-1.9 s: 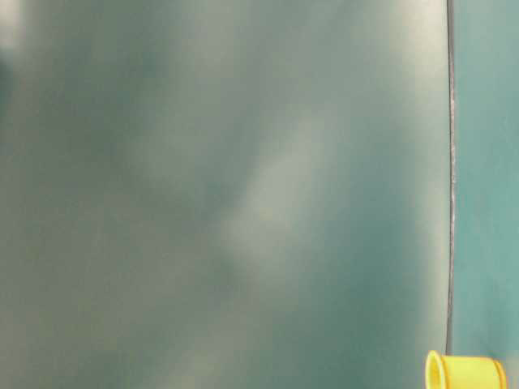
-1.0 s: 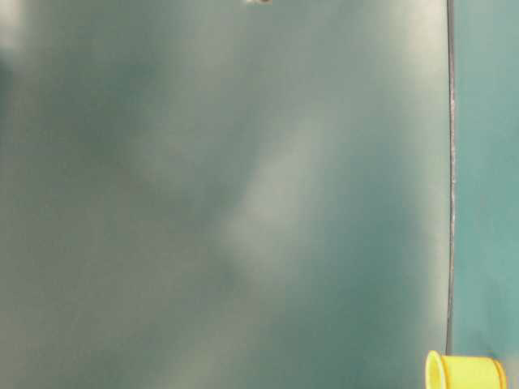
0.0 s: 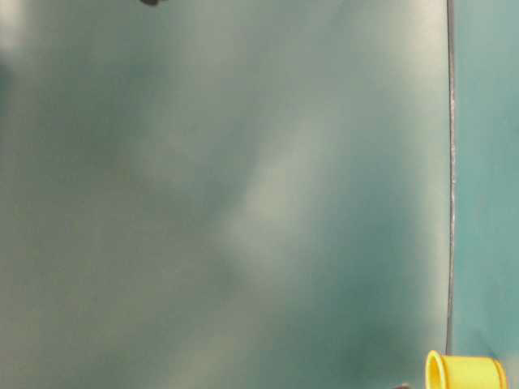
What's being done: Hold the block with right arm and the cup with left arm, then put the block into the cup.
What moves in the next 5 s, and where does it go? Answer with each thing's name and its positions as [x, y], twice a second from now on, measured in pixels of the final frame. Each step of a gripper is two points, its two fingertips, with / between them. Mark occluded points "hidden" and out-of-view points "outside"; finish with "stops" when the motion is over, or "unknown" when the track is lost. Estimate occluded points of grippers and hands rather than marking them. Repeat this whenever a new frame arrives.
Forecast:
yellow plastic cup: [465, 376] [465, 376] [464, 373] [469, 353] [488, 280] [483, 208] [475, 191] stops
orange block: hidden hidden hidden hidden hidden hidden [475, 22] [423, 123] [377, 168] [398, 183] hidden
left gripper: outside [453, 2]/[442, 4] [453, 3]/[442, 5] [453, 4]/[442, 6] outside outside outside [433, 131]/[422, 136] [392, 164]/[384, 168] [377, 184]/[370, 190] [378, 186]/[371, 192]
right gripper: outside outside outside [503, 337]/[491, 340] [517, 266]/[515, 270] [517, 196]/[515, 203] [517, 177]/[511, 186] stops

